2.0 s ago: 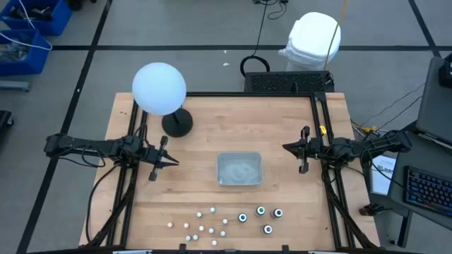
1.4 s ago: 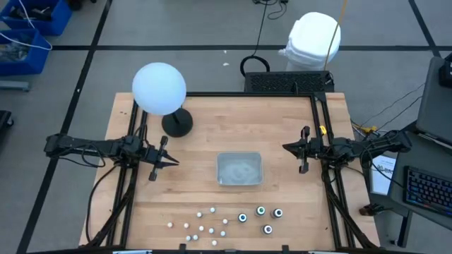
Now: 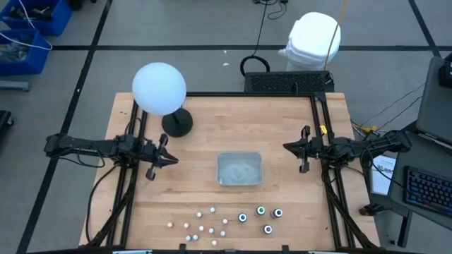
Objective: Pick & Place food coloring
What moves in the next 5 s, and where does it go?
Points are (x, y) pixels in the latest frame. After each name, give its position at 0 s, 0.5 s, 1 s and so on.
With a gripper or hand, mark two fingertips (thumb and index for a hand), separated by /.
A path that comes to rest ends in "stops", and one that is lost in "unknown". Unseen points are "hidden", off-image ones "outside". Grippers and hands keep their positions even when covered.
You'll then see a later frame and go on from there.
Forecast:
robot's right gripper: (282, 147)/(282, 147) (287, 144)/(287, 143) (286, 150)/(286, 150) (291, 180)/(291, 180) (286, 206)/(286, 199) (286, 217)/(282, 204) (279, 220)/(276, 207) (277, 221)/(274, 208) (276, 218)/(274, 207) (276, 216)/(274, 209) (279, 212)/(278, 205)

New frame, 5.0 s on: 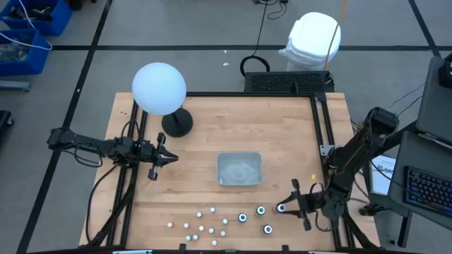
food coloring bottle with white cap: (279, 209) (273, 174) (243, 167) (229, 164) (227, 164) (224, 164) stops
robot's right gripper: (279, 212)/(278, 205) (274, 175)/(274, 169) (238, 169)/(239, 162) (223, 161)/(224, 155) (220, 162)/(221, 157) (220, 163)/(221, 158) (218, 163)/(220, 158) (218, 164)/(220, 156) (219, 161)/(221, 151) (255, 167)/(258, 155) (270, 176)/(272, 165)

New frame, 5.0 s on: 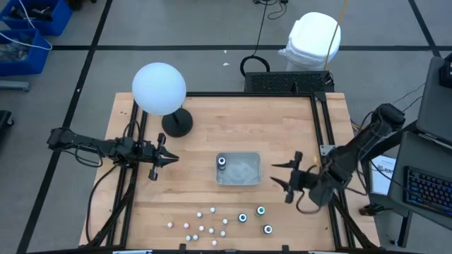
food coloring bottle with white cap: (242, 218) (242, 218) (242, 218) (242, 218) (242, 218) (242, 218) (242, 218) (242, 218) (242, 219) (241, 217) (234, 200)
passerby's hand: outside outside outside outside (80, 13)/(86, 16) (56, 60)/(62, 62) outside outside outside outside outside
robot's left gripper: (180, 159)/(180, 160) (180, 158)/(180, 160) (189, 160)/(189, 162) (218, 199)/(218, 201) (242, 221)/(242, 225) (243, 207)/(246, 225) (242, 205)/(245, 223) (245, 207)/(247, 225) (246, 211)/(247, 224) (246, 218)/(246, 225) (236, 203)/(237, 210)
robot's right gripper: (270, 176)/(272, 165) (273, 164)/(274, 161) (276, 157)/(276, 157) (277, 158)/(277, 158) (277, 162)/(277, 162) stops

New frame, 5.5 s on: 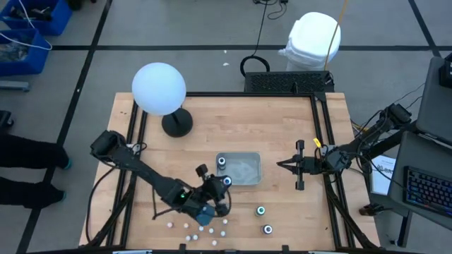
passerby's hand: outside outside (40, 64)/(41, 75) (49, 50)/(48, 57) outside outside outside outside outside outside outside
robot's left gripper: (229, 175)/(232, 181) (225, 172)/(229, 177) (224, 169)/(228, 174) (227, 171)/(230, 176) (225, 171)/(228, 176) (225, 170)/(228, 175) (225, 173)/(228, 179) (224, 172)/(227, 178) (223, 169)/(228, 179) (223, 168)/(229, 181) (205, 158)/(211, 170)

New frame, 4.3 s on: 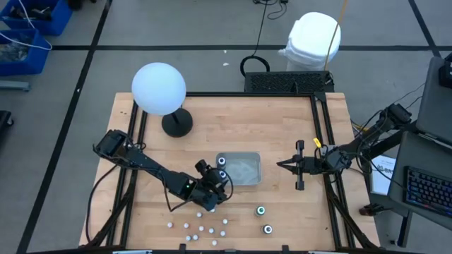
robot's left gripper: (222, 168)/(229, 180) (219, 165)/(226, 179) (200, 169)/(201, 171) (202, 180)/(202, 180) (186, 166)/(186, 166) (187, 166)/(186, 167) (187, 166)/(186, 168) (187, 156)/(187, 157) stops
robot's right gripper: (277, 163)/(277, 163) (277, 163)/(277, 163) (277, 163)/(277, 163) (277, 163)/(277, 163) (276, 163)/(276, 163) (276, 164)/(276, 164) (274, 170)/(274, 170) (274, 215)/(274, 215) (271, 235)/(271, 225) (270, 243)/(267, 227) (268, 238)/(265, 223)

